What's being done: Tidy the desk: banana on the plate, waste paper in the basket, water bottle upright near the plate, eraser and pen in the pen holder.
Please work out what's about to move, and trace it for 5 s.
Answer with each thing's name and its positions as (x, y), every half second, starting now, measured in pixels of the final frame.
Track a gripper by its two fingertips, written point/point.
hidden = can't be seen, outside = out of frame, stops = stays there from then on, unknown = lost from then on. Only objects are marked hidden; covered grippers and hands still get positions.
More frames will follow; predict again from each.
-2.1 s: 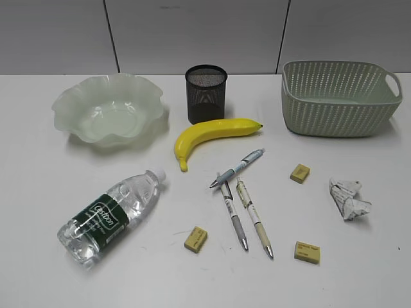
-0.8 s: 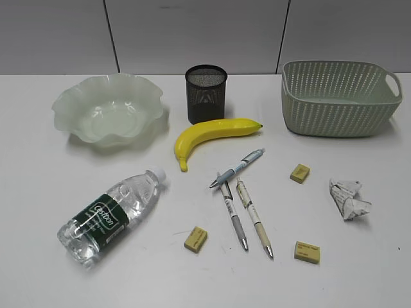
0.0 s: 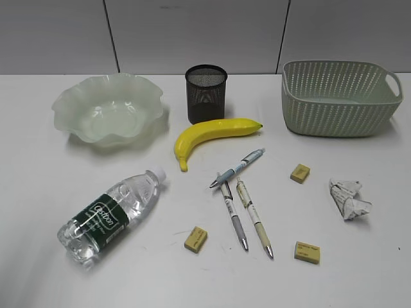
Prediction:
yellow banana: (213, 133) (213, 133) (213, 133) (213, 133) (213, 133) (213, 132) (216, 105) (223, 22) (87, 1) (95, 32) (108, 80)
robot's left gripper: outside (35, 31)/(56, 30) (177, 84)/(198, 88) (180, 120)/(202, 126) (171, 136)/(198, 146) (169, 143)/(194, 154) (183, 134)/(197, 140) (181, 48)/(198, 54) outside (61, 74)/(79, 77) (73, 96)/(89, 99)

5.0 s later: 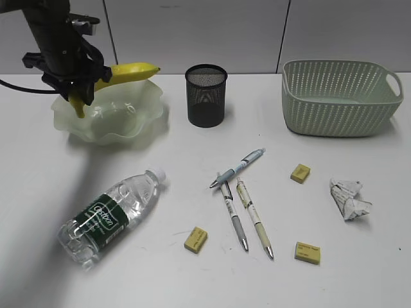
yellow banana: (108, 78) (109, 104) stops
crumpled waste paper: (349, 200) (349, 200) (349, 200) (349, 200) (349, 200) (349, 200) (349, 200) (349, 200) (348, 202) (354, 161) (365, 90)
robot's left gripper: (73, 97)/(89, 100) (58, 99)/(81, 104) (29, 20)/(57, 25) outside outside stops
robot's right gripper: outside outside outside outside outside outside outside (391, 167)/outside (341, 191)/(374, 186) (344, 208)/(352, 206) (362, 123)/(363, 123)

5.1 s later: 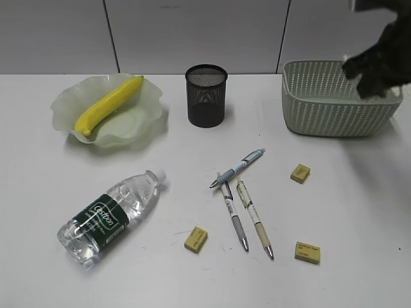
crumpled waste paper: (367, 78) (335, 32) hidden hidden hidden hidden hidden hidden hidden hidden hidden
robot's left gripper: outside outside outside outside outside outside outside outside outside (71, 157)/(101, 172) (103, 174)/(129, 193)
robot's right gripper: (366, 93)/(366, 93) (333, 56)/(333, 55) (306, 86)/(335, 82) (355, 72)/(392, 66) outside outside outside stops

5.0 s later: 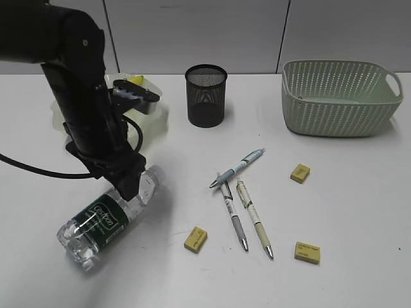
water bottle with green label: (110, 216) (104, 215) (98, 218) (101, 168) (76, 138) (55, 140) (76, 149) (98, 156) (104, 158) (102, 157) (100, 158)
robot's left gripper: (103, 174)/(129, 193) (102, 198)/(128, 216) (102, 202)/(125, 216) (100, 162)/(126, 174) (73, 117)/(103, 129) (42, 130)/(75, 139) (68, 125)/(99, 133) (92, 142)/(120, 151) (96, 145)/(124, 154) (88, 130)/(121, 139) (76, 116)/(112, 125)

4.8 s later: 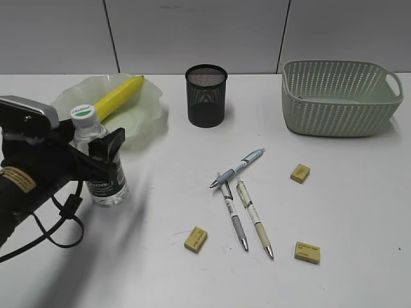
robot's left gripper: (86, 125)/(120, 134) (67, 125)/(103, 134) (0, 124)/(39, 138) outside outside outside stops
robot's right gripper: outside outside outside outside outside outside outside outside (326, 151)/(365, 143) (262, 183)/(296, 175) (246, 208)/(275, 199)

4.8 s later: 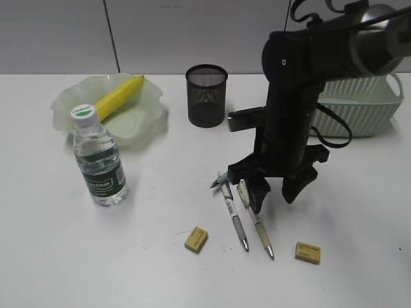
beige and white pen: (255, 218) (255, 218) (255, 218) (258, 216) (264, 200) (253, 84) (215, 15) (207, 19) (207, 54) (211, 76) (213, 88)
robot's right gripper: (256, 206)/(286, 198) (241, 201)/(266, 193) (246, 205)/(264, 199) (246, 216)/(257, 212) (257, 199)/(263, 196) (255, 83)/(262, 81) (212, 7)/(218, 5) (206, 21)/(212, 20) (206, 57)/(211, 55) (198, 63)/(218, 56) (228, 56)/(253, 48)

